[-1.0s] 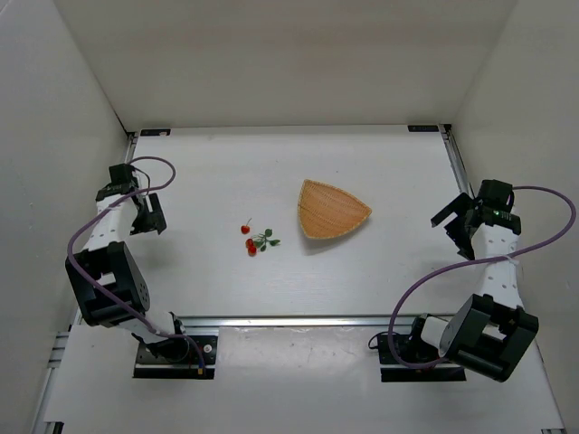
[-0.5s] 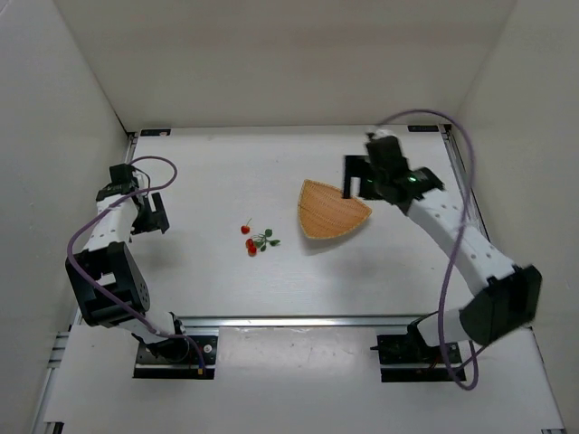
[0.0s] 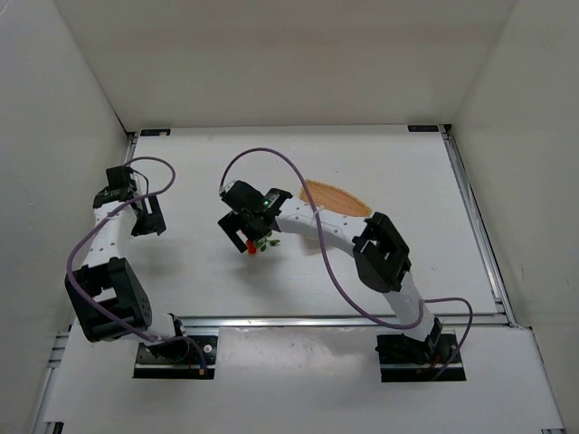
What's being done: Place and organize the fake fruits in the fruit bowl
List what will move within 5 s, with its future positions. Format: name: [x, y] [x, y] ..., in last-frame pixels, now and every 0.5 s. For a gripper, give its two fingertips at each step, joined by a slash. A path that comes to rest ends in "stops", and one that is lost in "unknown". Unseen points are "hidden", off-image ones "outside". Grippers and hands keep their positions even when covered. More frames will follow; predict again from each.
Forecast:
red cherry sprig with green leaves: [261, 242] [261, 242] [247, 239] [241, 241] [241, 213] [326, 214] [332, 216] stops
single red cherry with stem: hidden hidden hidden hidden [243, 222] [243, 222] [243, 222] [243, 222] [244, 214] [276, 193] hidden
robot's left gripper: [127, 241]/[157, 233] [127, 242]/[157, 234] [127, 243]/[158, 234] [128, 243]/[158, 235] [128, 244]/[159, 236] [175, 206]/[204, 212] [229, 211]/[250, 227] [239, 218]/[251, 227] [240, 221]/[246, 226] [286, 188]/[292, 194] [313, 192]/[331, 212]
robot's right gripper: [243, 244]/[266, 226] [248, 254]/[269, 239] [253, 248]/[258, 244] [256, 248]/[256, 248] [255, 222]/[255, 222] [335, 214]/[335, 214] [334, 212]/[359, 213] [339, 205]/[365, 208] [342, 205]/[368, 207] [360, 203]/[386, 209] [387, 210]/[416, 223]

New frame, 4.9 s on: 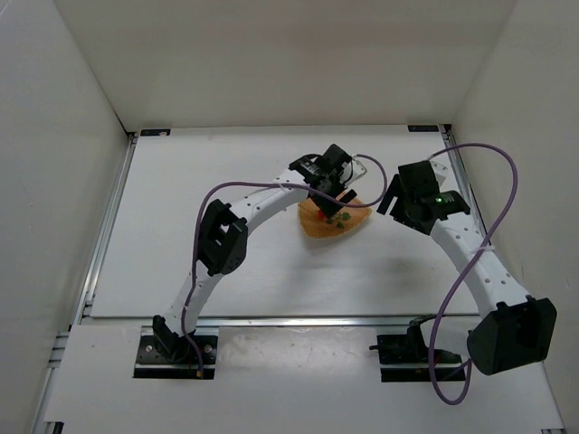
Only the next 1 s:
robot's left gripper: [314, 192]/[331, 212] [247, 148]/[274, 164] [129, 213]/[160, 210]
robot's right gripper: [386, 210]/[413, 223] [396, 210]/[426, 224] [397, 213]/[427, 226]

